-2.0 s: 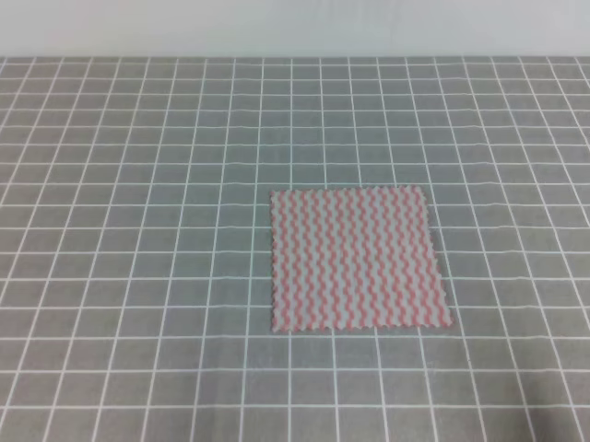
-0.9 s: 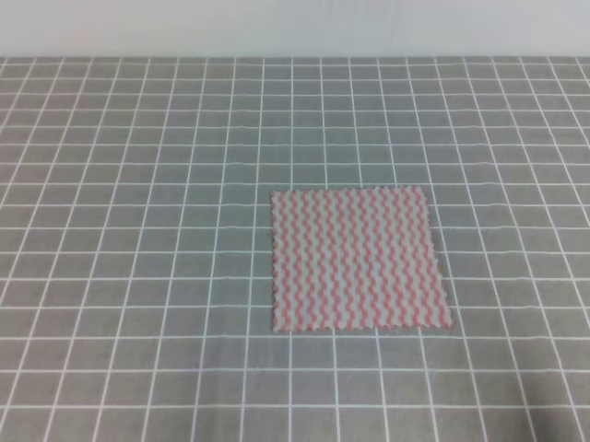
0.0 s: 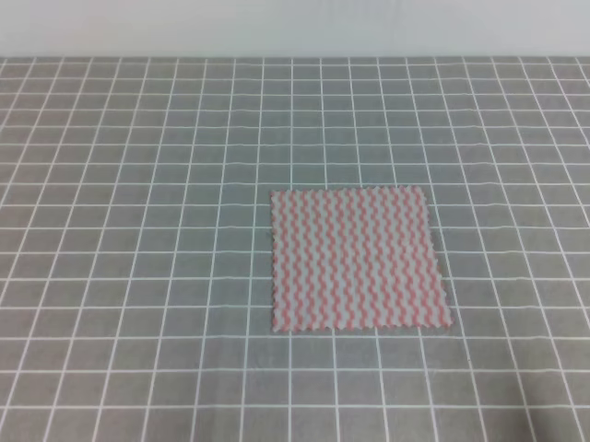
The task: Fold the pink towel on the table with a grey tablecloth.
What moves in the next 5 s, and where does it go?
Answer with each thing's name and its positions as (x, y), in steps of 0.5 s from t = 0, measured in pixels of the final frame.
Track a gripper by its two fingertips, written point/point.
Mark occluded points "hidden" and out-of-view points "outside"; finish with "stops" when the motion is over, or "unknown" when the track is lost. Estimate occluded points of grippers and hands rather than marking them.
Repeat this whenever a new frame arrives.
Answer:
left gripper: outside outside outside (51, 285)/(55, 299) (117, 260)/(120, 276) (143, 244)/(144, 262) (213, 253)/(211, 271) (269, 255)/(265, 271) (279, 255)/(274, 272) (278, 255)/(273, 271) (276, 260)/(269, 280)
right gripper: outside outside outside outside outside (555, 250)/(553, 270) (475, 264)/(481, 280) (420, 274)/(440, 298) (403, 294)/(430, 321) (400, 290)/(429, 318) (393, 263)/(426, 286)

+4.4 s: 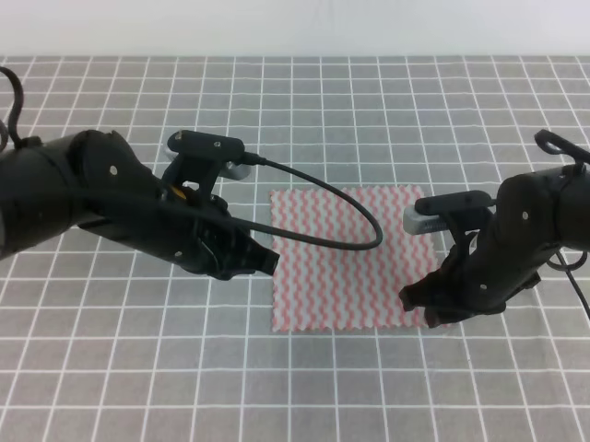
pink zigzag towel: (355, 259) (350, 256) (343, 249) (342, 243) (341, 240) (341, 240) (341, 240) (341, 239) (343, 234) (346, 226) (349, 223)
left gripper: (278, 255)/(273, 272) (277, 253)/(272, 271) (271, 289)/(255, 318) (293, 314)/(276, 343) (312, 326)/(297, 355) (334, 320)/(323, 355) (360, 322)/(348, 359) (322, 311)/(313, 348) (314, 300)/(315, 331) (307, 277)/(315, 302) (305, 259)/(313, 279)
right gripper: (401, 296)/(430, 324) (395, 270)/(428, 294) (386, 234)/(417, 254) (386, 214)/(417, 232) (387, 203)/(419, 221) stops

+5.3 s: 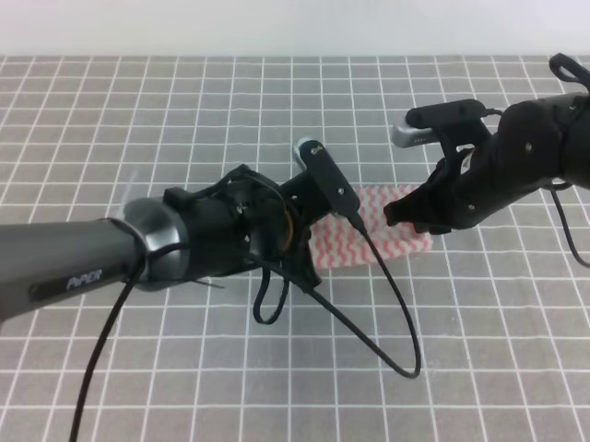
pink zigzag towel: (349, 227) (350, 224) (350, 223) (351, 222) (351, 221) (351, 220) (351, 218) (351, 215) (351, 214) (349, 211) (344, 206)
left gripper: (307, 267)/(314, 287) (301, 253)/(309, 272) (304, 248)/(312, 267) (307, 242)/(314, 260) (310, 234)/(317, 251) (310, 229)/(317, 246) (309, 226)/(316, 242) (309, 220)/(316, 236) (310, 223)/(316, 240) (306, 215)/(313, 238) (292, 187)/(301, 225)
right gripper: (385, 213)/(417, 231) (386, 211)/(418, 229) (385, 211)/(418, 226) (386, 209)/(418, 223) (387, 206)/(418, 220) (387, 202)/(416, 214) (388, 194)/(416, 206) (392, 188)/(419, 200) (389, 185)/(419, 199) (392, 175)/(423, 191) (402, 153)/(431, 172)

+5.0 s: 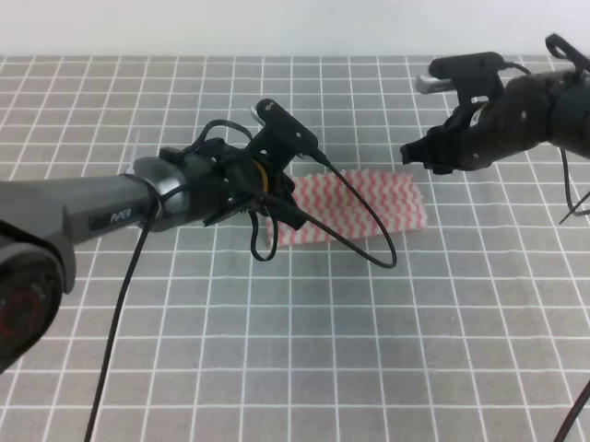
pink zigzag towel: (344, 206) (343, 208) (342, 209) (342, 210) (342, 209) (343, 211) (343, 211) (343, 210) (342, 210) (337, 209) (322, 212)
left gripper: (292, 187)/(301, 225) (295, 187)/(300, 219) (316, 182)/(309, 192) (318, 220)/(310, 231) (317, 223)/(309, 235) (315, 228)/(306, 240) (317, 228)/(309, 240) (320, 228)/(312, 240) (322, 228)/(313, 240) (321, 227)/(313, 239) (314, 207)/(306, 219)
right gripper: (402, 152)/(431, 171) (398, 167)/(422, 190) (378, 191)/(393, 218) (388, 206)/(411, 234) (385, 191)/(409, 218) (390, 215)/(415, 242) (391, 209)/(413, 237) (391, 201)/(410, 230) (392, 192)/(410, 223) (381, 169)/(402, 200) (352, 146)/(359, 181)

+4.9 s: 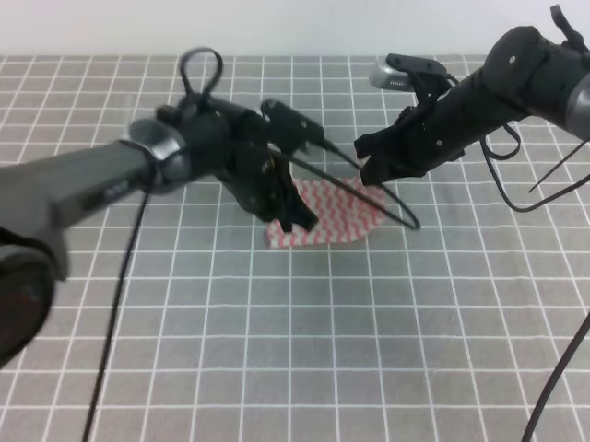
pink zigzag towel: (324, 212) (311, 213) (304, 212) (300, 210) stops
left gripper: (317, 218)/(309, 230) (298, 158)/(289, 170) (289, 141)/(279, 155) (288, 141)/(279, 155) (288, 141)/(279, 155) (285, 141)/(276, 156) (284, 143)/(275, 157) (283, 146)/(274, 160) (284, 145)/(275, 159) (259, 83)/(249, 99) (111, 136)/(107, 226)
right gripper: (356, 146)/(364, 181) (317, 156)/(323, 189) (281, 166)/(288, 192) (272, 157)/(275, 177) (265, 165)/(265, 193) (266, 185)/(275, 215) (300, 159)/(318, 183) (303, 149)/(321, 176) (297, 215)/(317, 240) (313, 87)/(327, 104) (411, 37)/(411, 87)

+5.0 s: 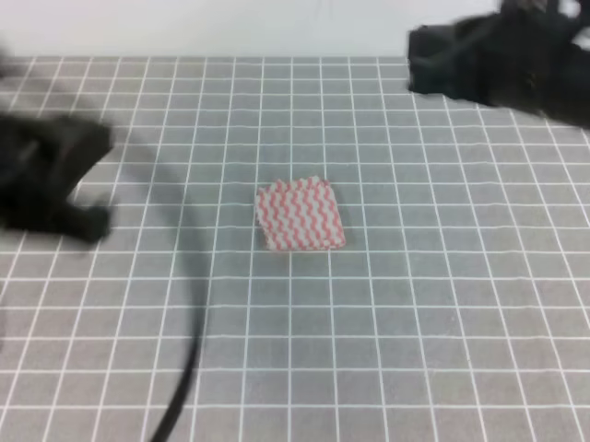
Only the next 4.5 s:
left gripper: (111, 136)/(107, 226) outside (2, 366)/(2, 387) (2, 367)/(2, 389) (1, 367)/(1, 389) outside outside outside outside outside
right gripper: (411, 37)/(411, 87) (494, 78)/(523, 175) (520, 99)/(572, 216) (458, 164)/(504, 256) outside outside outside outside outside outside

